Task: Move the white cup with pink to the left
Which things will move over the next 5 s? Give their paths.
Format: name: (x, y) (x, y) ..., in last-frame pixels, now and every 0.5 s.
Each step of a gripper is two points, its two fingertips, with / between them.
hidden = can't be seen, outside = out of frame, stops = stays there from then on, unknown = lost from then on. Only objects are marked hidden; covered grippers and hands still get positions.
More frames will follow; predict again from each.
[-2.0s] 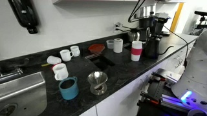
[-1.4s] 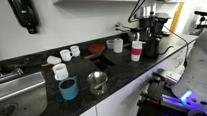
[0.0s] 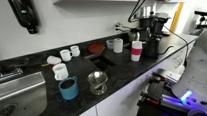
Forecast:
gripper: (146, 44)/(144, 47) (146, 44)/(144, 47) (146, 44)/(144, 47) (146, 44)/(144, 47) (146, 44)/(144, 47) (146, 44)/(144, 47) (146, 44)/(144, 47) (146, 44)/(144, 47) (146, 44)/(144, 47) (140, 38)/(137, 41) (140, 37)/(136, 41)

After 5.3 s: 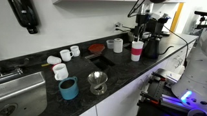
white cup with pink sleeve: (137, 51) (137, 51) (137, 51) (135, 50) (134, 50) (133, 50) (133, 50) (133, 50) (133, 50) (132, 49) (129, 46)
gripper: (140, 37)/(136, 41) (140, 38)/(136, 42) (141, 41)/(136, 44) (140, 43)/(135, 46) (138, 43)/(133, 46) (137, 42)/(133, 46) (136, 41)/(132, 44) (133, 42)/(129, 46) (131, 45)/(129, 47) (130, 45)/(130, 46) (128, 42)/(128, 43)

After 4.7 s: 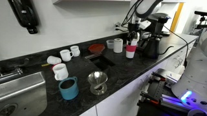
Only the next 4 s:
white cup with pink sleeve: (131, 48) (127, 44) (116, 44) (106, 47) (99, 48) (95, 51) (89, 58) (82, 63) (80, 64)
gripper: (130, 44)/(129, 45) (125, 40)/(125, 41) (116, 39)/(115, 40) (105, 45)/(105, 45) (98, 44)/(98, 45) (97, 45)/(97, 46) (91, 55)/(91, 55) (84, 60)/(84, 60) (80, 54)/(85, 59)

